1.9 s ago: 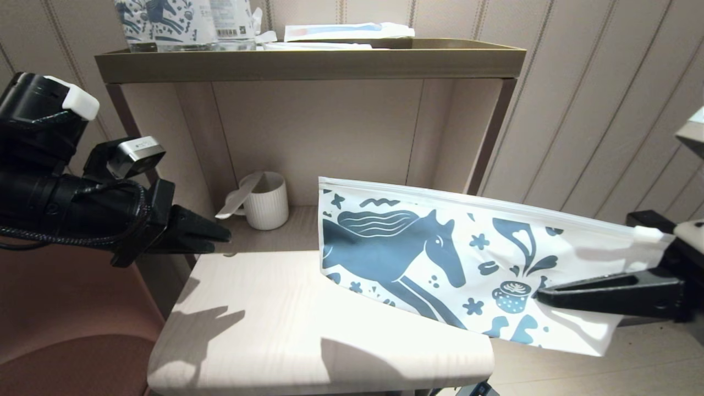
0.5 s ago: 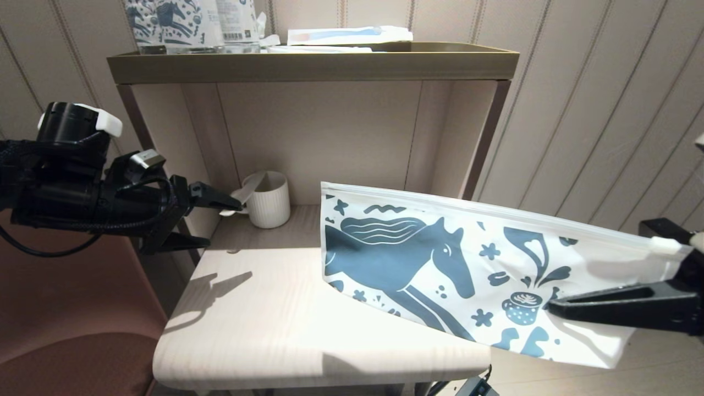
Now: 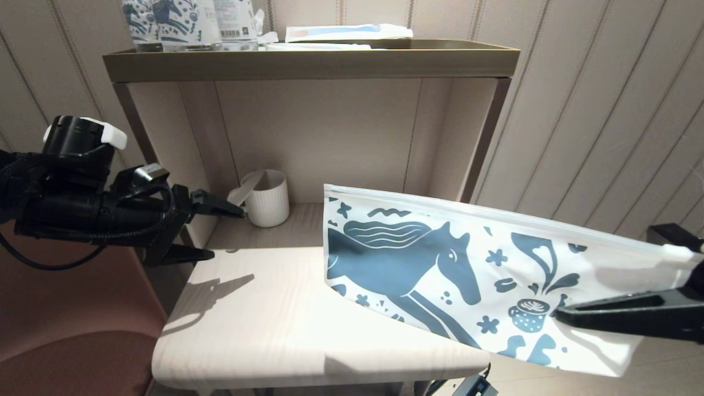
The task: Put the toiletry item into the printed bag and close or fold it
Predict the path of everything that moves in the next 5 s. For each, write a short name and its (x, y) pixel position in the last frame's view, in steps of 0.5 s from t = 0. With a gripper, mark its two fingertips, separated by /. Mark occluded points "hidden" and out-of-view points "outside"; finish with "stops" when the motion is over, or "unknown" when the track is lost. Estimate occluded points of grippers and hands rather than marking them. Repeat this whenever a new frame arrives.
white zip bag with blue horse print: (499, 278) (507, 287) (517, 297) (515, 300) (510, 300) (502, 298) (494, 296) (487, 293) (481, 289) stops
robot's left gripper: (213, 254)/(244, 212) (207, 272)/(234, 235) (173, 294)/(218, 310) (171, 245)/(224, 277) (189, 259)/(234, 322) (185, 220)/(221, 286) (209, 211)/(243, 273) (223, 189)/(256, 247) (221, 189)/(250, 245) (226, 181)/(254, 236) (221, 182)/(248, 236)
robot's right gripper: (554, 312)/(552, 308) (566, 323)/(563, 319) (577, 337)/(575, 332) (574, 339)/(572, 334) (569, 338)/(567, 333) (563, 341)/(561, 337) (543, 328)/(542, 325) (531, 321)/(530, 318) (524, 315)/(523, 312) (522, 319)/(521, 316) (521, 322)/(520, 319)

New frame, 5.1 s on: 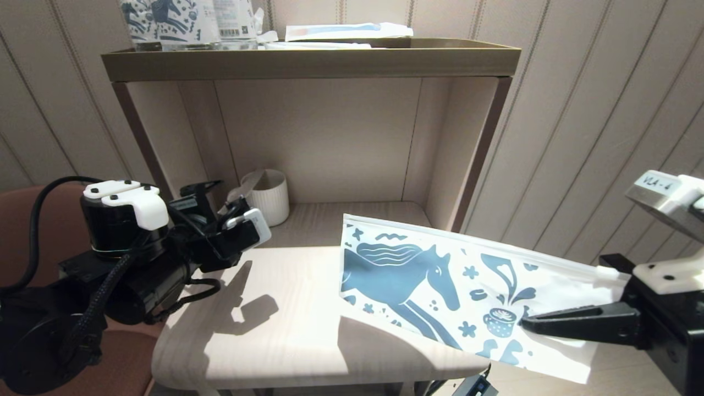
white plastic comb: (241, 192) (241, 192) (241, 192) (241, 192) (241, 192) (241, 192) (242, 192) (244, 192) (250, 191) (248, 183) (250, 178)
robot's left gripper: (222, 182)/(249, 237) (231, 197)/(244, 221) (239, 210)/(240, 211) (237, 208)/(240, 212) (232, 195)/(249, 229) (220, 184)/(244, 228) (219, 184)/(243, 229) (233, 206)/(234, 208) (233, 205)/(234, 206) (233, 186)/(235, 188) (221, 203)/(223, 205)
robot's right gripper: (522, 321)/(521, 319) (523, 319)/(522, 316) (523, 317)/(522, 314) (523, 316)/(522, 313) (523, 317)/(522, 314) (523, 320)/(521, 317) (522, 321)/(521, 318) (522, 321)/(521, 318) (522, 322)/(521, 319) (528, 318)/(527, 315) (539, 311)/(538, 308)

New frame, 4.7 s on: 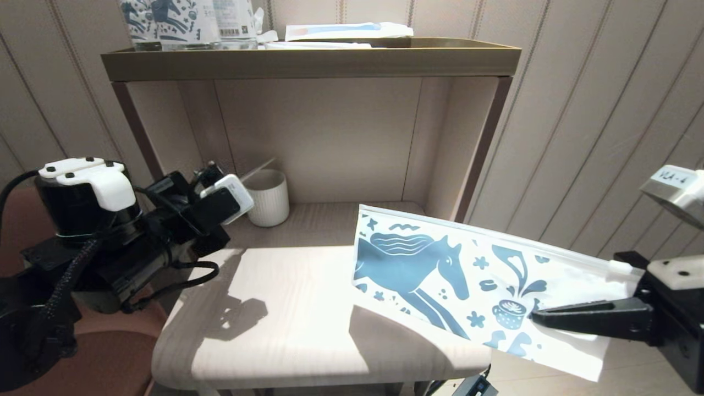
white zip bag with blue horse print: (489, 289) (479, 296) (469, 303) (450, 293) (421, 305) (410, 304) (406, 297) (402, 289) (403, 291) (401, 290) (402, 284)
white plastic comb: (244, 178) (255, 179) (266, 179) (280, 166) (299, 189) (310, 212) (318, 231) (326, 251) (337, 262) (360, 271) (379, 269)
robot's left gripper: (227, 190)/(228, 192) (221, 215)/(223, 217) (237, 191)/(238, 193) (238, 162)/(239, 163) (248, 180)/(248, 182) (252, 188)/(252, 190) (252, 233)/(251, 236) (273, 230)/(273, 233) (283, 245)/(283, 247) (314, 247)/(314, 249) (338, 257)/(338, 259)
robot's right gripper: (532, 315)/(531, 313) (542, 304)/(541, 302) (508, 323)/(509, 320) (475, 305)/(476, 302) (453, 327)/(453, 324) (430, 292)/(431, 289) (423, 294)/(424, 291) (423, 301)/(423, 298) (423, 301)/(423, 298) (420, 302)/(421, 300) (418, 306)/(418, 303)

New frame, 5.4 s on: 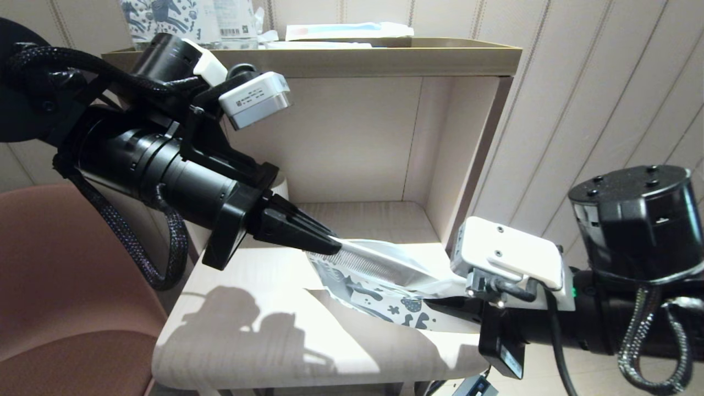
white zip bag with blue horse print: (398, 285) (402, 276) (401, 282) (397, 286) (390, 259) (384, 255) (351, 270) (347, 277) (352, 283) (353, 285) (353, 289)
white plastic comb: (383, 265) (384, 248) (385, 243) (388, 235) (358, 210) (340, 191) (334, 190) (319, 184) (289, 225) (288, 219) (297, 234)
robot's left gripper: (350, 255)/(350, 257) (347, 251)/(347, 253) (352, 234)/(352, 236) (347, 219)/(348, 221) (312, 196)/(312, 198) (290, 173)/(290, 175) (285, 174)/(285, 176) (274, 169)/(274, 172) (241, 211)/(240, 213) (251, 200)/(251, 202) (254, 213)/(254, 216)
robot's right gripper: (415, 306)/(416, 303) (405, 303)/(406, 299) (406, 311)/(407, 307) (414, 320)/(415, 317) (421, 271)/(422, 269) (412, 263)/(414, 260) (380, 283)/(381, 280) (380, 293)/(381, 290) (387, 292)/(388, 289) (387, 296)/(388, 294) (387, 301)/(388, 298)

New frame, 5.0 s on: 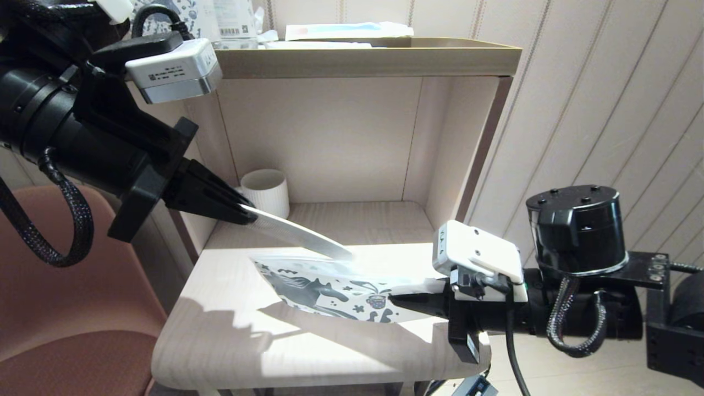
white plastic comb: (297, 234) (290, 212) (307, 229) (325, 249) (344, 265) (357, 270) (364, 273) (351, 276) (344, 279) (344, 279) (333, 272)
robot's left gripper: (254, 213)/(254, 216) (244, 189)/(244, 192) (263, 211)/(262, 214) (291, 232)/(291, 234) (316, 246)/(316, 249) (335, 254)/(335, 257) (340, 260)/(340, 263) (326, 269)/(326, 272) (316, 268)/(316, 271) (318, 269)/(318, 272) (325, 252)/(321, 297)

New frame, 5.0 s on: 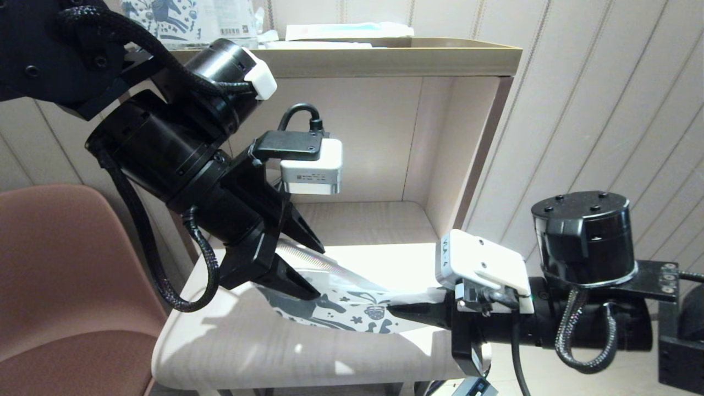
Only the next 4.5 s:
white zip bag with blue horse print: (352, 300) (352, 299) (353, 298) (356, 292) (356, 287) (354, 282) (351, 276) (349, 272) (343, 271) (340, 275)
white plastic comb: (333, 272) (335, 269) (337, 266) (340, 259) (338, 250) (339, 244) (336, 236) (333, 229) (327, 228) (325, 233)
robot's left gripper: (325, 252)/(321, 297) (316, 233)/(310, 301) (259, 191)/(256, 253) (212, 180)/(215, 213) (216, 208)/(218, 243) (225, 192)/(223, 234) (231, 196)/(230, 239) (238, 208)/(238, 249) (264, 230)/(260, 279) (275, 239)/(268, 297)
robot's right gripper: (388, 310)/(388, 307) (390, 313)/(390, 310) (390, 312)/(391, 309) (394, 305)/(395, 302) (396, 299)/(396, 295) (395, 296)/(395, 293) (393, 290)/(393, 286) (391, 286)/(391, 283) (386, 286)/(387, 282) (384, 290)/(384, 287)

